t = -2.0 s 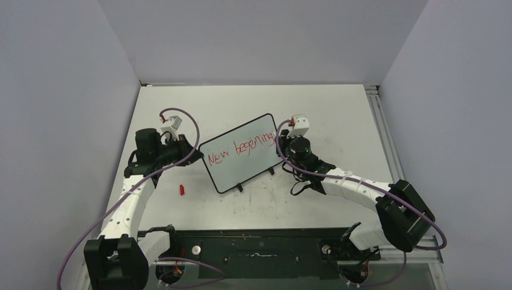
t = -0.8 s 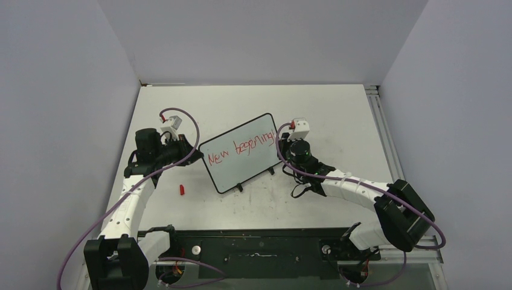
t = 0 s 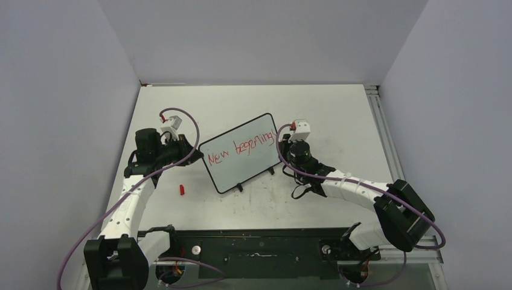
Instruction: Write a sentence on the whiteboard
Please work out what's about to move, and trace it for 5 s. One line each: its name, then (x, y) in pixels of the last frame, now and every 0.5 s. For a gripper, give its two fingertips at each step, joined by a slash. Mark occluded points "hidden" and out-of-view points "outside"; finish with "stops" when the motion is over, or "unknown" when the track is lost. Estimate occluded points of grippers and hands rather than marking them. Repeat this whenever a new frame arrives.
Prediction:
white marker with red tip: (282, 140) (282, 143) (281, 145) (284, 145) (265, 162) (243, 183) (243, 181) (243, 179) (242, 176) stops
robot's right gripper: (280, 143)/(283, 142) (278, 146)/(282, 146) (278, 147)/(281, 147) (281, 143)/(285, 142) (262, 161)/(265, 159) (240, 182)/(242, 180) (237, 180)/(240, 179) (240, 177)/(243, 175) (240, 174)/(243, 172) (237, 172)/(240, 170) (236, 173)/(239, 171)

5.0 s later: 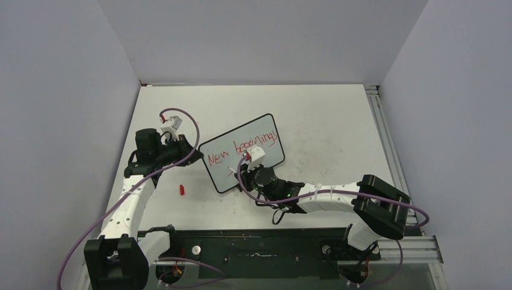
white marker with red tip: (238, 175) (241, 182) (244, 184) (245, 178) (244, 178) (243, 179) (243, 180) (244, 181) (245, 180) (245, 179) (247, 177)
robot's right gripper: (236, 173)/(239, 172) (240, 183)/(243, 181) (243, 183)/(246, 182) (243, 177)/(246, 176) (243, 178)/(246, 176) (243, 177)/(246, 176) (240, 178)/(243, 176) (242, 181)/(245, 179) (246, 178)/(249, 176) stops

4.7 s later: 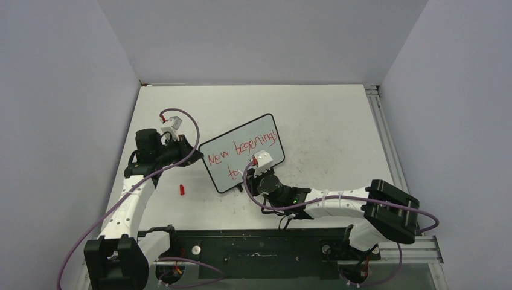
robot's right gripper: (244, 176)/(247, 175) (247, 176)/(250, 174) (249, 173)/(253, 172) (248, 173)/(251, 171) (247, 174)/(250, 173) (249, 179)/(252, 178) (249, 178)/(252, 176) (250, 168)/(253, 167) (251, 165)/(254, 164) (251, 173)/(254, 172) (252, 175)/(255, 174)

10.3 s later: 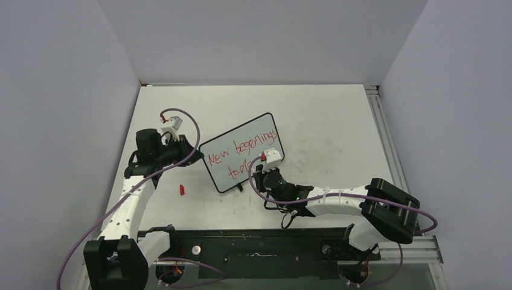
white marker with red tip: (256, 173) (256, 171) (257, 168) (257, 169) (259, 170) (260, 171) (261, 167) (261, 167) stops
robot's right gripper: (255, 173)/(258, 172) (256, 169)/(259, 168) (256, 168)/(259, 166) (255, 171)/(258, 169) (257, 173)/(260, 172) (258, 170)/(261, 169) (259, 165)/(262, 164) (258, 165)/(261, 164) (258, 164)/(262, 164) (263, 170)/(266, 169) (264, 165)/(267, 164)

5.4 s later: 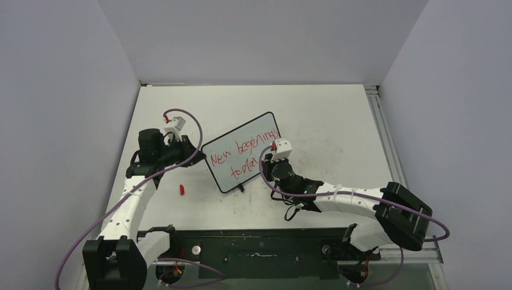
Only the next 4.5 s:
white marker with red tip: (265, 163) (265, 163) (265, 163) (261, 172) (257, 180) (262, 175) (268, 169) (266, 170) (269, 168) (276, 161)
robot's right gripper: (263, 161)/(267, 160) (264, 161)/(268, 160) (264, 161)/(268, 161) (259, 169)/(263, 168) (256, 181)/(260, 180) (264, 173)/(267, 172) (267, 168)/(270, 168) (266, 169)/(270, 168) (267, 166)/(270, 166) (275, 158)/(279, 158)

